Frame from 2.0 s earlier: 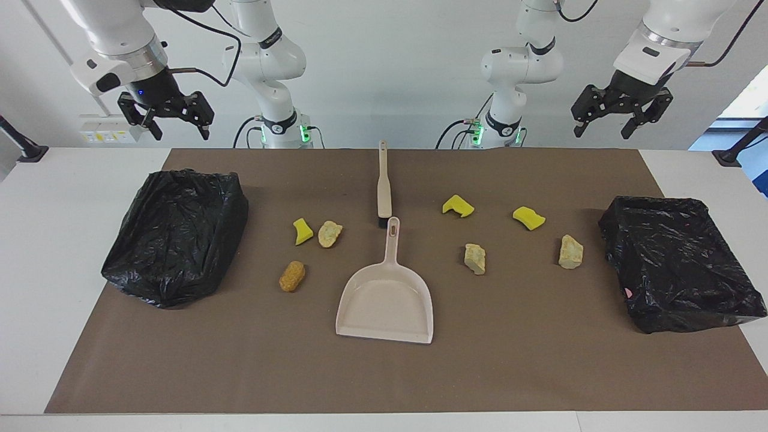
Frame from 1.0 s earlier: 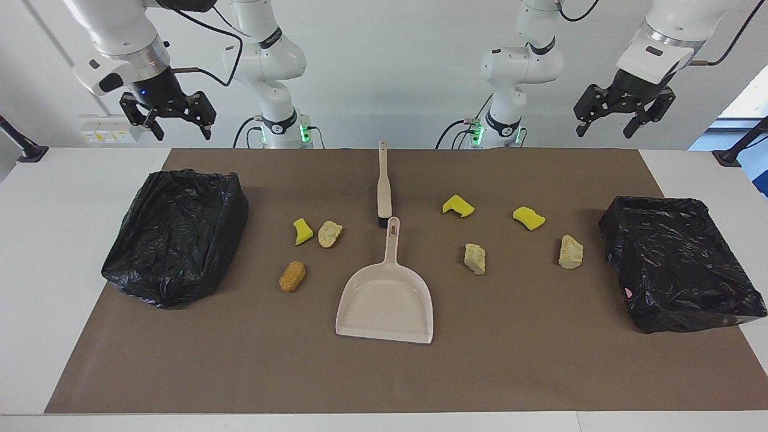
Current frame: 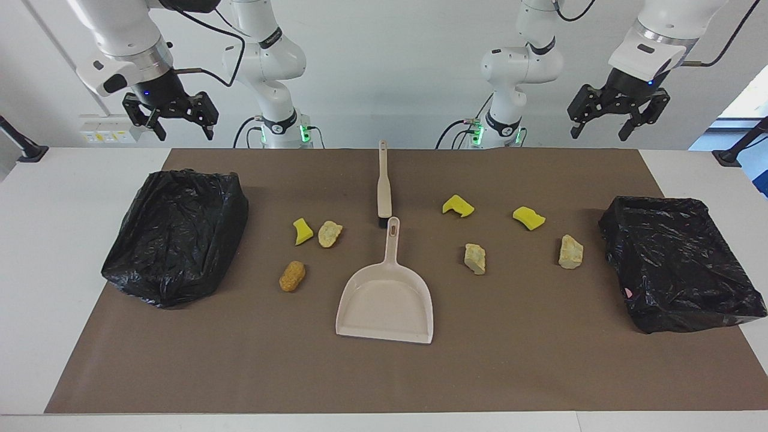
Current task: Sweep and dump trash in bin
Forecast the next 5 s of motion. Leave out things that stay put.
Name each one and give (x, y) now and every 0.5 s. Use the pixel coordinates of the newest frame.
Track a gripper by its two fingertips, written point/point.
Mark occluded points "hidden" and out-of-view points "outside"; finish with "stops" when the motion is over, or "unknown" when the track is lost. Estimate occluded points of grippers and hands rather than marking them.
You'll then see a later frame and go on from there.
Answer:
beige hand brush: (384, 188) (384, 188) (384, 188) (384, 188) (384, 188) (384, 188) (383, 188) (384, 187) (400, 185) (444, 187) (502, 207)
robot's left gripper: (577, 135)/(621, 137) (500, 142)/(541, 150) (427, 155)/(462, 163) (391, 157)/(422, 163) (377, 159)/(406, 163) (375, 160)/(403, 165) (374, 159)/(396, 162) (382, 162)/(389, 163) (401, 158)/(409, 159) (439, 154)/(447, 154) (489, 174)/(499, 173)
robot's right gripper: (165, 138)/(209, 137) (166, 138)/(209, 137) (172, 140)/(214, 140) (183, 146)/(225, 146) (188, 168)/(231, 168) (221, 191)/(263, 189) (279, 200)/(317, 201) (334, 217)/(370, 219) (364, 232)/(399, 233) (373, 237)/(406, 239) (373, 236)/(405, 239)

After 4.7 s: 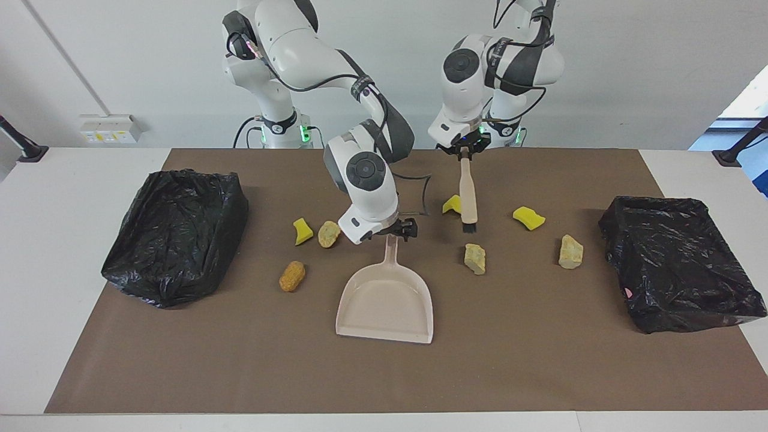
beige dustpan: (385, 296) (383, 296) (386, 297) (396, 296) (377, 289) (364, 276) (364, 260) (375, 241) (379, 232) (376, 228) (374, 226)
beige hand brush: (467, 191) (531, 221) (584, 244) (597, 245) (563, 236) (516, 229) (507, 221) (526, 212) (531, 209) (519, 215) (492, 222)
yellow and green sponge piece: (528, 217) (528, 217) (528, 217) (528, 217) (528, 217) (521, 218) (516, 218) (516, 218) (518, 217) (507, 224) (482, 229)
croissant piece: (570, 252) (570, 252) (570, 252) (568, 252) (545, 248) (501, 243) (485, 241) (485, 241) (485, 241) (485, 241) (468, 243)
robot's left gripper: (460, 159)/(469, 159) (522, 189)/(531, 188) (577, 208)/(587, 208) (586, 209)/(596, 209) (557, 200)/(567, 200) (500, 196)/(510, 196) (488, 192)/(497, 190) (500, 181)/(508, 177) (508, 175)/(515, 171) (499, 186)/(507, 183) (478, 190)/(487, 189)
robot's right gripper: (371, 237)/(404, 239) (376, 238)/(405, 241) (385, 240)/(396, 241) (378, 239)/(389, 236) (335, 237)/(346, 231) (306, 243)/(313, 234) (298, 244)/(303, 233) (320, 227)/(324, 217) (325, 220)/(327, 210) stops

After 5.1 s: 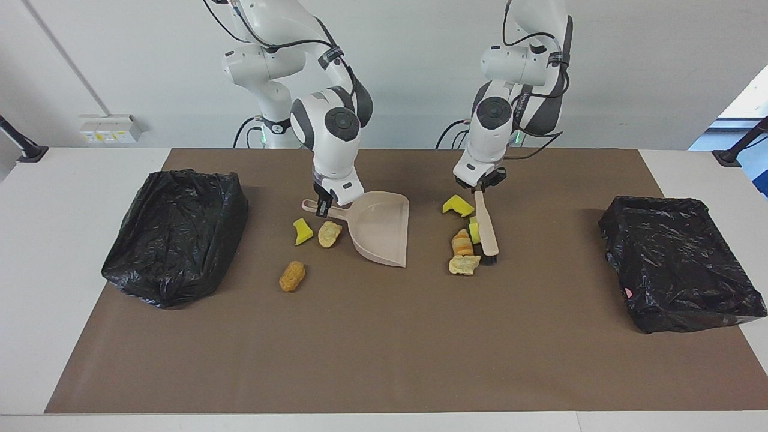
beige dustpan: (374, 226) (374, 226) (374, 226) (374, 226) (374, 226) (377, 223) (376, 223) (373, 223) (373, 223) (378, 225) (391, 229)
beige hand brush: (485, 223) (451, 222) (418, 217) (408, 201) (441, 176) (465, 173) (451, 195) (422, 203) (427, 204) (440, 215) (473, 244)
notched yellow sponge piece: (457, 206) (454, 206) (454, 206) (454, 206) (454, 206) (454, 206) (442, 213) (405, 223) (397, 221) (396, 221) (410, 224)
yellow and green sponge piece: (475, 229) (441, 229) (406, 225) (385, 217) (385, 217) (388, 215) (387, 215) (382, 213) (374, 210) (374, 210) (386, 212)
pale crinkled food scrap: (463, 264) (451, 274) stops
croissant piece: (462, 244) (429, 247) (393, 243) (368, 235) (368, 235) (371, 232) (370, 232) (367, 232) (366, 232) (370, 233) (381, 236)
robot's left gripper: (472, 192)/(481, 191) (441, 194)/(450, 194) (413, 187)/(421, 188) (403, 169)/(411, 170) (423, 144)/(432, 141) (441, 145)/(449, 141) (429, 174)/(436, 171) (403, 172)/(411, 173) (397, 165)/(405, 166) (431, 177)/(440, 178) (483, 214)/(492, 217)
robot's right gripper: (322, 216)/(324, 207) (322, 216)/(324, 207) (321, 216)/(324, 207) (321, 216)/(324, 207) (322, 216)/(324, 207) (325, 211)/(327, 202) (324, 211)/(326, 202) (322, 210)/(324, 201) (321, 210)/(324, 201) (324, 210)/(327, 201) (336, 214)/(340, 205)

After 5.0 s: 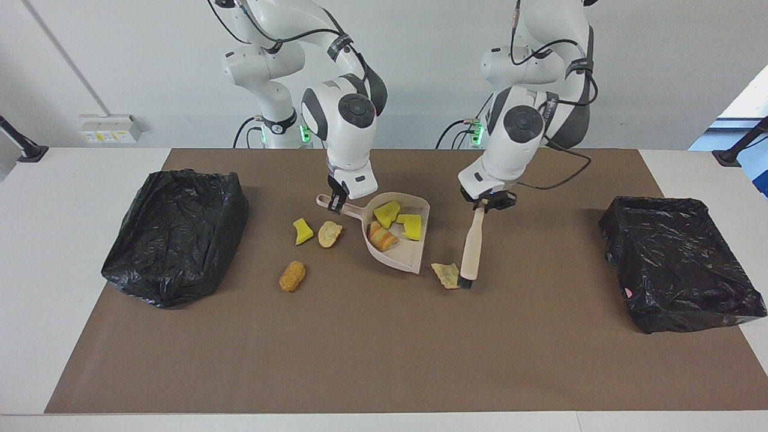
beige dustpan: (391, 229) (389, 229) (389, 230) (389, 230) (389, 230) (388, 233) (388, 237) (383, 238) (361, 238) (314, 236) (249, 226)
beige hand brush: (473, 242) (475, 258) (459, 256) (433, 236) (422, 222) (426, 221) (437, 219) (450, 206) (433, 179) (418, 166) (416, 164)
notched yellow sponge piece: (410, 224) (407, 224) (406, 226) (404, 224) (404, 222) (405, 225) (405, 227) (401, 227) (379, 226) (334, 224) (272, 213)
yellow and green sponge piece: (386, 212) (385, 212) (385, 212) (385, 214) (385, 214) (386, 215) (385, 218) (380, 218) (358, 217) (316, 214) (256, 205)
pale crinkled food scrap: (446, 276) (446, 276) (431, 265) (407, 245) (397, 236) (398, 239) (397, 243) (392, 244) (366, 245) (317, 243) (252, 232)
croissant piece: (382, 236) (380, 236) (379, 236) (377, 236) (377, 236) (377, 239) (376, 243) (370, 244) (345, 245) (295, 242) (233, 232)
robot's left gripper: (479, 211)/(488, 213) (488, 233)/(497, 236) (476, 226)/(484, 230) (445, 203)/(452, 206) (425, 188)/(433, 190) (423, 189)/(432, 189) (431, 187)/(440, 187) (437, 174)/(446, 173) (422, 155)/(430, 154) (408, 142)/(416, 141) (406, 140)/(414, 140)
robot's right gripper: (336, 213)/(340, 204) (335, 212)/(338, 203) (336, 212)/(340, 203) (336, 212)/(340, 203) (336, 212)/(340, 203) (337, 214)/(341, 205) (334, 217)/(339, 208) (325, 218)/(330, 208) (301, 216)/(308, 206) (250, 209)/(259, 199) (188, 200)/(197, 190)

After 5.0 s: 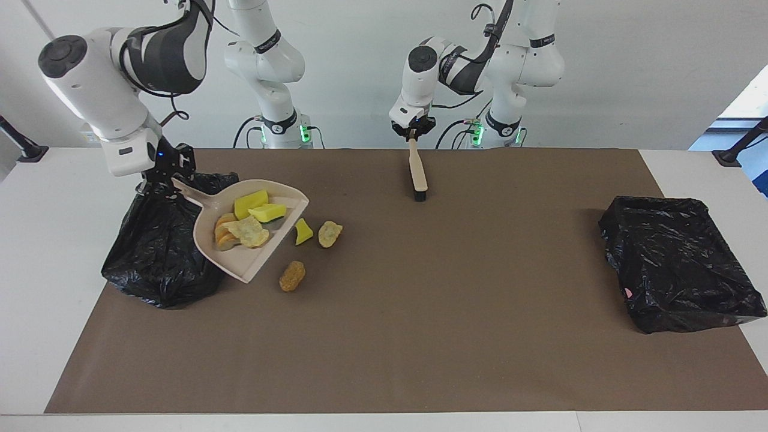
beige dustpan: (244, 226) (178, 210) (145, 211) (138, 214) (133, 217) (125, 218) (118, 216) (119, 215) (113, 210) (117, 199) (147, 197)
notched yellow sponge piece: (268, 212) (202, 197) (174, 200) (177, 201) (183, 205) (188, 203) (187, 203) (187, 203) (187, 203) (187, 203) hidden
yellow and green sponge piece: (251, 204) (187, 189) (149, 192) (145, 196) (152, 202) (157, 204) (153, 201) (159, 200) (166, 205) (171, 208) hidden
pale crinkled food scrap: (247, 232) (180, 215) (152, 218) (162, 220) (170, 225) (175, 227) stops
croissant piece: (228, 232) (160, 214) (127, 215) (129, 220) (144, 230) (155, 236) (160, 239) (166, 240) (162, 243) (165, 252) (166, 253)
robot's left gripper: (406, 140)/(414, 140) (393, 146)/(420, 147) (410, 181)/(441, 182) (481, 188)/(519, 191) (547, 166)/(589, 169) (572, 148)/(615, 151) (573, 145)/(616, 149) (569, 138)/(613, 144) stops
robot's right gripper: (183, 199)/(192, 189) (115, 179)/(125, 170) (74, 179)/(84, 170) (64, 185)/(72, 175) (56, 189)/(64, 179) (51, 192)/(58, 181) (45, 185)/(51, 173) (52, 184)/(57, 172) (44, 174)/(50, 162) (52, 149)/(62, 139) (77, 130)/(90, 122)

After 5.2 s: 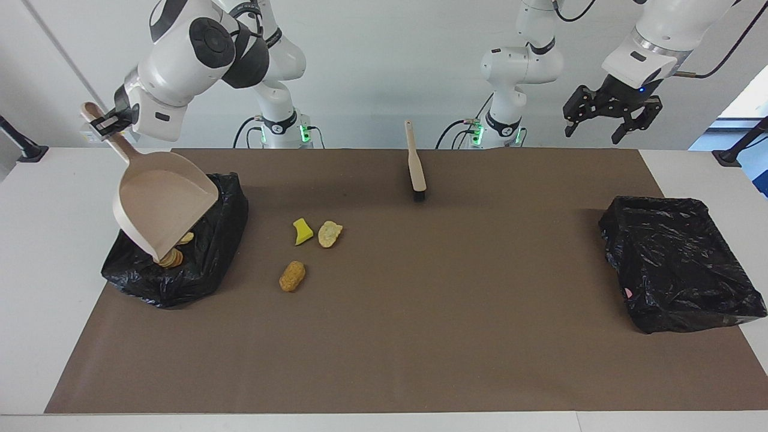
beige dustpan: (160, 197) (215, 220) (261, 240) (306, 258) (355, 272) (400, 284) (419, 285) (432, 283) stops
robot's left gripper: (571, 134)/(614, 140) (571, 134)/(614, 140) (571, 134)/(615, 140) (571, 134)/(615, 140) (571, 134)/(615, 140) (571, 134)/(615, 140) (571, 134)/(615, 140) (571, 134)/(615, 140) (571, 134)/(615, 140) (570, 149)/(614, 155) (530, 186)/(573, 192)
robot's right gripper: (100, 136)/(113, 129) (167, 159)/(181, 154) (229, 179)/(242, 177) (290, 195)/(303, 195) (340, 210)/(352, 210) (390, 222)/(402, 222) (415, 229)/(427, 228) (422, 227)/(433, 226) (416, 227)/(446, 226) (407, 220)/(443, 218) (386, 180)/(421, 179)

